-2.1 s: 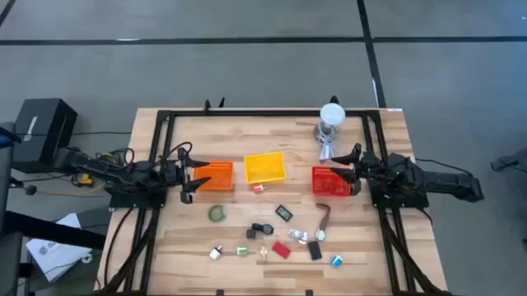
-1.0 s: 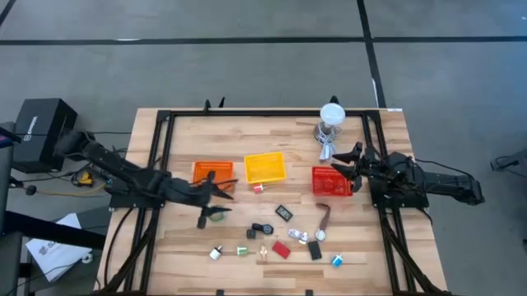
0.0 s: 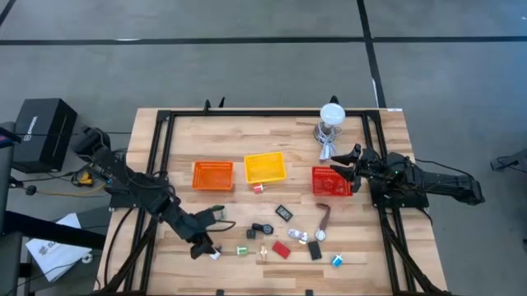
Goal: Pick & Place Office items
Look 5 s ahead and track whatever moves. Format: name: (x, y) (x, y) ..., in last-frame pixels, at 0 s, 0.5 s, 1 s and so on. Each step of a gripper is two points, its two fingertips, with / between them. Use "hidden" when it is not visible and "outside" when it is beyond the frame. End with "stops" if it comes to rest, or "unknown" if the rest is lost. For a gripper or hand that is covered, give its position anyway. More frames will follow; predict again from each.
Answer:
robot's left gripper: (212, 246)/(214, 254) (210, 259)/(213, 265) (226, 240)/(227, 246) (216, 237)/(218, 243) (207, 242)/(211, 249) (209, 246)/(214, 252) (217, 239)/(222, 245) (220, 235)/(225, 241) (219, 244)/(223, 251) (215, 245)/(223, 258) (212, 249)/(220, 260)

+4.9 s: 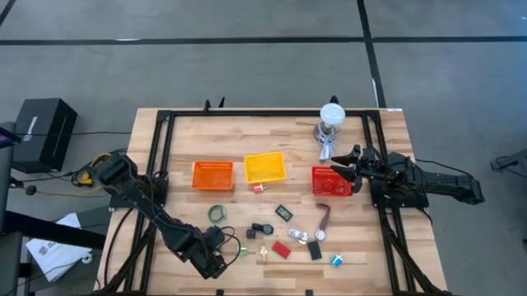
robot's left gripper: (212, 250)/(220, 262) (212, 249)/(220, 260) (210, 249)/(217, 258) (211, 251)/(215, 256) (217, 241)/(221, 247) (226, 211)/(229, 217) (224, 187)/(227, 193) (210, 176)/(214, 182) (208, 174)/(213, 181) (211, 170)/(217, 178) (231, 164)/(234, 174)

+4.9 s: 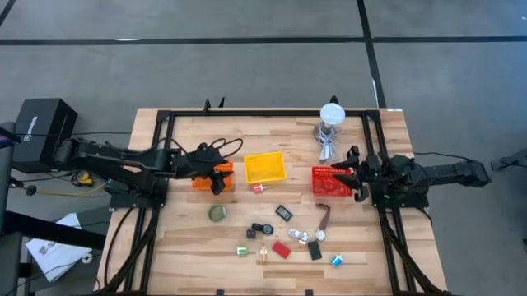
robot's right gripper: (332, 175)/(331, 166) (306, 185)/(305, 174) (271, 202)/(270, 188) (261, 232)/(260, 219) (258, 234)/(257, 221) (259, 231)/(259, 218) (258, 229)/(259, 221) (258, 227)/(259, 222) (259, 224)/(259, 220) (263, 188)/(263, 184) (265, 168)/(265, 165)

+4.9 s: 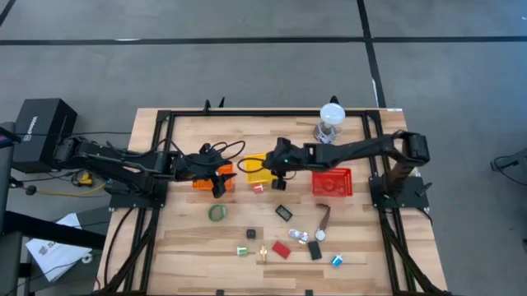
robot's right gripper: (264, 167)/(265, 164) (263, 172)/(264, 168) (263, 174)/(264, 165) (261, 177)/(262, 166) (270, 189)/(273, 179) (276, 208)/(282, 198) (279, 216)/(286, 207) (278, 217)/(284, 208) (278, 217)/(285, 208) (279, 216)/(286, 207) (282, 219)/(288, 210)

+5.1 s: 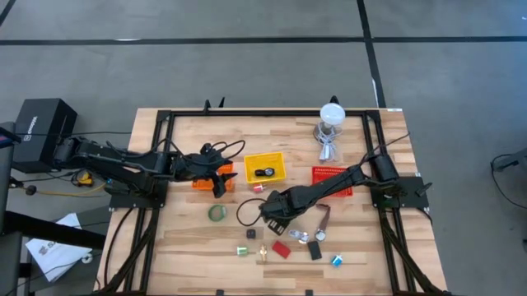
robot's left gripper: (233, 163)/(237, 173) (233, 163)/(237, 173) (233, 163)/(237, 173) (233, 163)/(237, 173) (234, 163)/(238, 173) (234, 163)/(237, 174) (234, 164)/(238, 175) (234, 164)/(238, 174) (235, 164)/(239, 174) (239, 182)/(240, 192) (249, 227)/(246, 237)
robot's right gripper: (282, 219)/(288, 210) (282, 219)/(287, 210) (284, 215)/(288, 209) (296, 206)/(299, 200) (324, 185)/(328, 179) (334, 182)/(338, 175) (334, 184)/(338, 179) (329, 187)/(334, 180) (329, 191)/(336, 182) (315, 192)/(319, 182) (307, 209)/(308, 196)

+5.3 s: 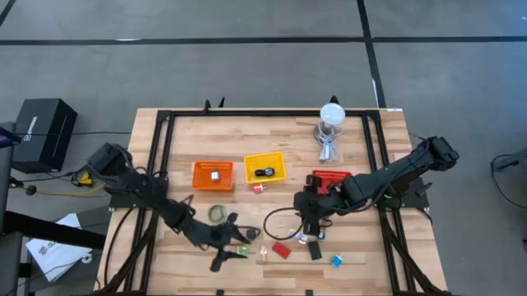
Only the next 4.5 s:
green charger plug: (243, 251) (241, 251) (240, 251) (240, 247) (234, 237) hidden hidden hidden hidden (207, 173)
robot's left gripper: (251, 245)/(247, 257) (247, 247)/(245, 262) (246, 244)/(243, 259) (242, 244)/(241, 254) (237, 238)/(236, 246) (223, 182)/(225, 190) (211, 172)/(215, 179) (209, 173)/(212, 180) (215, 176)/(219, 183) (220, 198)/(221, 206)
robot's right gripper: (295, 214)/(296, 201) (289, 214)/(290, 201) (289, 215)/(290, 202) (289, 215)/(289, 202) (289, 215)/(289, 202) (288, 217)/(289, 204) (284, 220)/(285, 208) (281, 221)/(282, 208) (280, 219)/(281, 207) (277, 219)/(278, 207)

